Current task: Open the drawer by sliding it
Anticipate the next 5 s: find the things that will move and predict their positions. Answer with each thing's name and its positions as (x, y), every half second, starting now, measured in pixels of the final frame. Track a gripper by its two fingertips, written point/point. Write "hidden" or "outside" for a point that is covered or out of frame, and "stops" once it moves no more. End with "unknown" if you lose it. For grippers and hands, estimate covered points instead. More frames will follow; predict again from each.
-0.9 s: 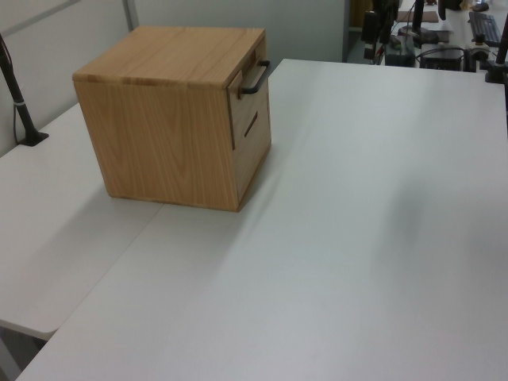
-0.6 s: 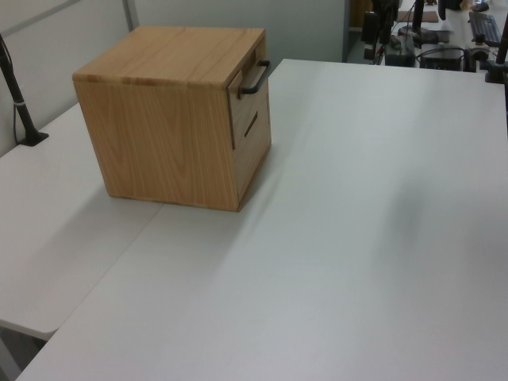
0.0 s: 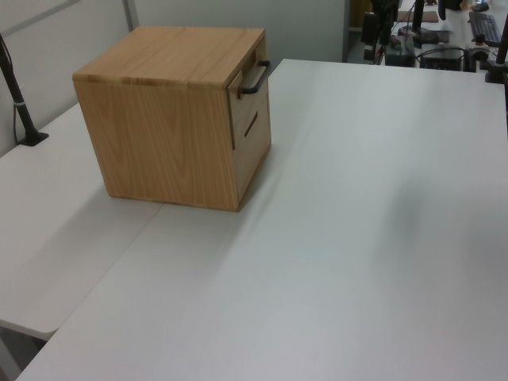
wooden drawer with black handle: (205, 91) (205, 91) (205, 91) (205, 91) (205, 91) (205, 91) (206, 91) (222, 92) (246, 94) (270, 96) (287, 97)
gripper: (383, 45)/(369, 60) (380, 48)/(361, 62) (333, 70)/(302, 66) (290, 71)/(278, 63) (277, 79)/(266, 70) (271, 82)/(260, 74) (267, 77)/(262, 73) (282, 78)/(277, 76) (314, 81)/(309, 79) (338, 82)/(332, 82) (358, 83)/(352, 83)

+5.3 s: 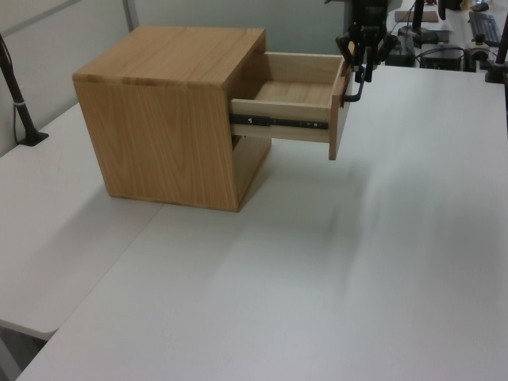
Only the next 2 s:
gripper: (365, 82)/(358, 82) (385, 68)/(355, 70) (394, 42)/(362, 45) (390, 35)/(371, 47) (383, 36)/(372, 50)

